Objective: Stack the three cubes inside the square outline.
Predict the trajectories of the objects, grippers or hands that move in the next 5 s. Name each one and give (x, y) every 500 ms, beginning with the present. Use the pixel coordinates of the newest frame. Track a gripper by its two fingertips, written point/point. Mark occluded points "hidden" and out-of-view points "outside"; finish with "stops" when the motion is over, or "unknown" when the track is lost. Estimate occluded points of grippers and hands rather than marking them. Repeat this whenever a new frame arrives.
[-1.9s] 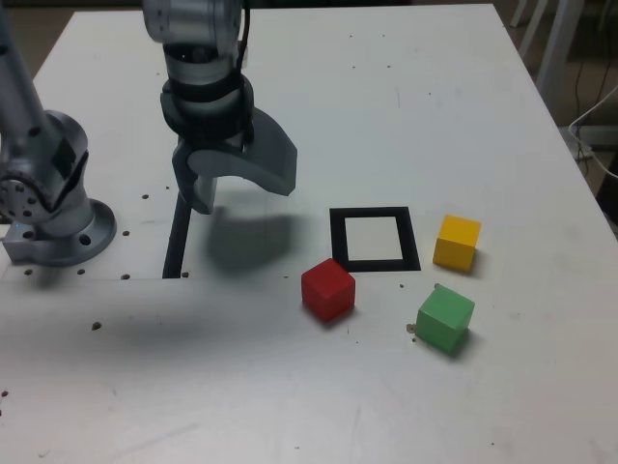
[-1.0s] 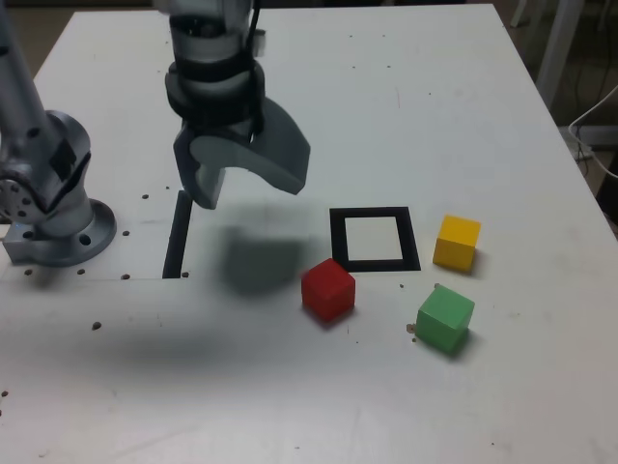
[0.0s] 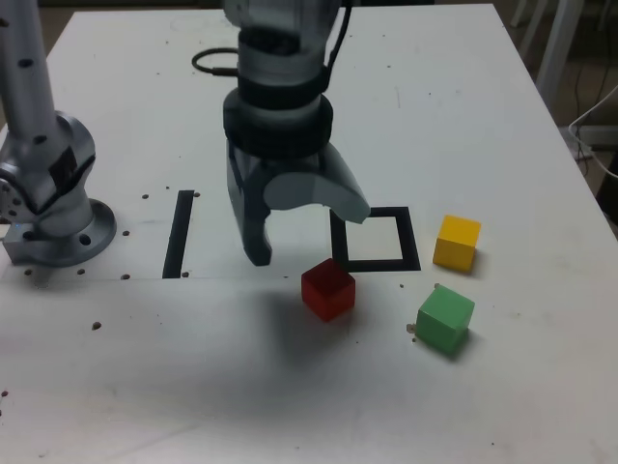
red cube: (328, 291) (328, 291) (325, 293) (319, 297) (313, 295) (322, 269) (340, 231) (359, 214) (369, 220) (370, 226) (369, 232)
gripper: (352, 236)/(264, 248) (358, 276)/(279, 295) (356, 290)/(293, 309) (333, 292)/(288, 306) (328, 295)/(296, 306) (346, 258)/(315, 267) (369, 224)/(337, 224) (374, 219)/(343, 218) (391, 220)/(360, 220) (404, 229)/(354, 228) (436, 225)/(352, 221)

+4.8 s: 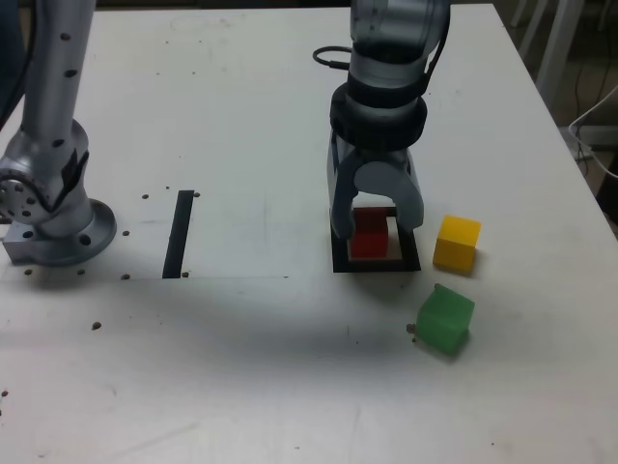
yellow cube: (457, 243) (457, 243) (457, 243) (457, 243) (457, 243) (457, 243) (457, 243) (456, 241) (454, 238) (445, 224) (404, 166)
gripper: (419, 228)/(354, 225) (432, 226)/(347, 220) (438, 207)/(351, 202) (486, 195)/(392, 184) (504, 235)/(412, 218) (505, 249)/(423, 232) (502, 250)/(430, 235) (480, 250)/(431, 240) (455, 243)/(436, 239) (457, 222)/(442, 219) (407, 167)/(392, 165)

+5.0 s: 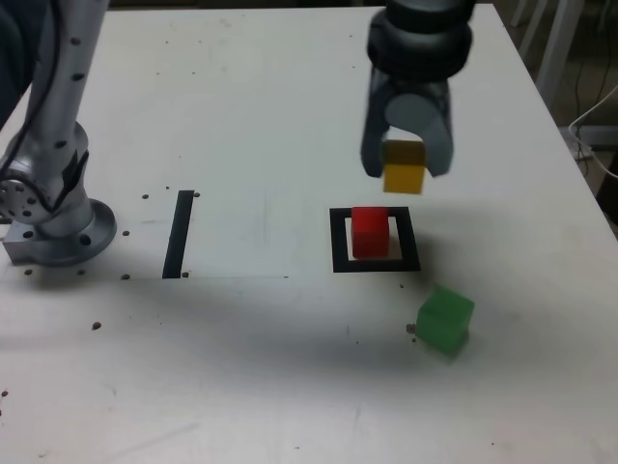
yellow cube: (404, 166) (382, 177) (371, 189) (373, 200) (370, 201) (365, 203) (366, 207) (369, 207) stops
gripper: (407, 167)/(392, 165) (372, 170)/(357, 170) (367, 190)/(351, 190) (378, 198)/(362, 198) (377, 200)/(357, 200) (412, 207)/(345, 201) (428, 207)/(342, 198) (436, 203)/(349, 196) (430, 191)/(342, 184) (418, 198)/(324, 184) (431, 235)/(328, 218)

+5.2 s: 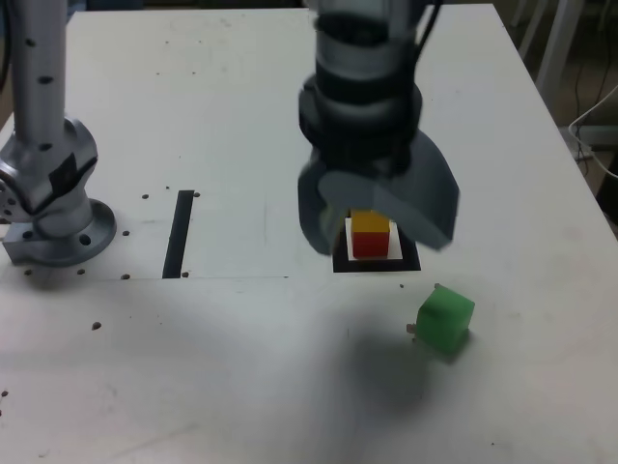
green cube: (444, 318) (444, 318) (447, 320) (450, 321) (453, 323) (447, 321) (441, 318) (429, 229) (394, 159) (369, 158) (367, 164)
gripper: (446, 262)/(341, 237) (459, 346)/(364, 295) (506, 360)/(412, 309) (502, 361)/(415, 313) (505, 364)/(431, 327) (461, 330)/(427, 315) (453, 325)/(434, 317) (445, 250)/(426, 244) (404, 160)/(388, 159) (371, 163)/(355, 160) (372, 170)/(356, 168)

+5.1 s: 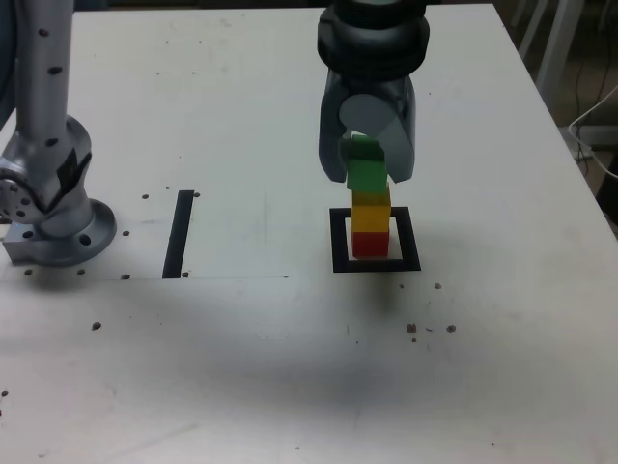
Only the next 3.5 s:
green cube: (367, 164) (364, 168) (366, 174) (368, 179) stops
gripper: (372, 171)/(356, 169) (374, 175)/(353, 172) (385, 183)/(354, 179) (440, 189)/(347, 175) (438, 190)/(345, 176) (443, 187)/(350, 173) (372, 126)/(275, 114) (267, 139)/(176, 121)

